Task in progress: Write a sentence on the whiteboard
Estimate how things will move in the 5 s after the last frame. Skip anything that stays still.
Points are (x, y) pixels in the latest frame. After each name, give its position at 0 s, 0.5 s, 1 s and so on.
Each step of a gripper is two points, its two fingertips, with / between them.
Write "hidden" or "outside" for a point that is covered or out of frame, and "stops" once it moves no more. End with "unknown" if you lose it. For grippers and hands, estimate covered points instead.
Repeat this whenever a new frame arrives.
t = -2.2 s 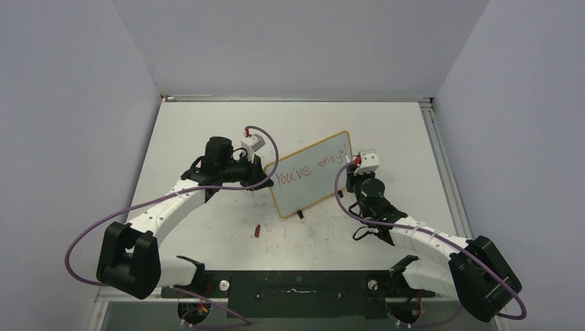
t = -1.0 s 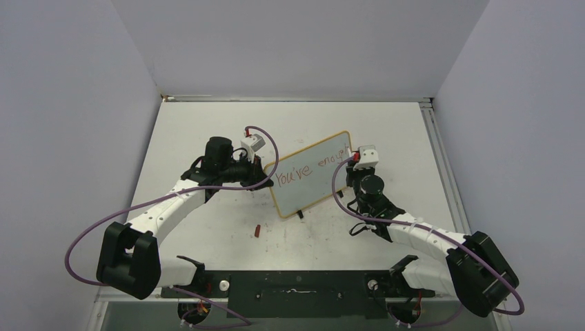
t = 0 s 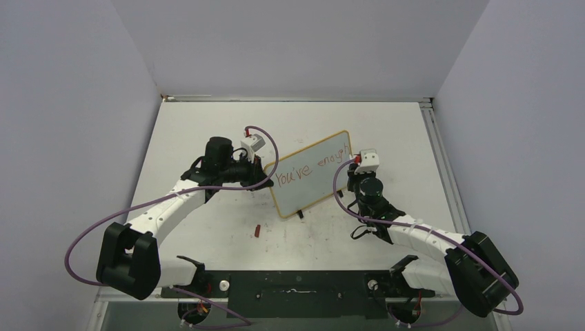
white marker with red ink: (352, 164) (351, 164) (350, 165) (358, 169) (357, 167) (355, 165) (355, 165) (356, 167) (347, 172) (322, 191) (298, 208)
robot's right gripper: (351, 166)/(355, 166) (352, 167)/(356, 167) (348, 165)/(352, 164) (357, 169)/(361, 169) (355, 167)/(359, 166) (354, 167)/(358, 166) (353, 167)/(357, 166) (354, 169)/(357, 168) (348, 170)/(352, 169) (306, 205)/(309, 202) (296, 207)/(299, 205)

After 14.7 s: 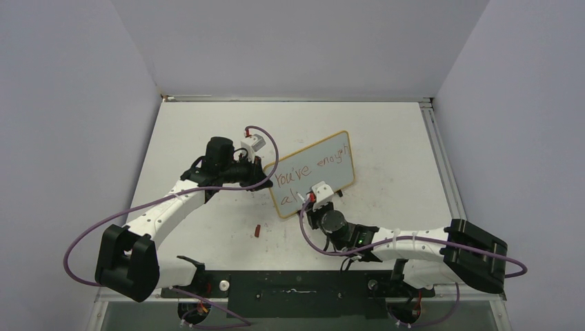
white marker with red ink: (305, 203) (307, 204) (308, 202) (310, 203) (311, 200) (312, 197) stops
robot's right gripper: (305, 203)/(308, 201) (308, 207)/(311, 205) (309, 202)/(312, 200) (311, 205)/(314, 204) (311, 203)/(315, 201) (311, 198)/(314, 197) (316, 195)/(320, 194) stops

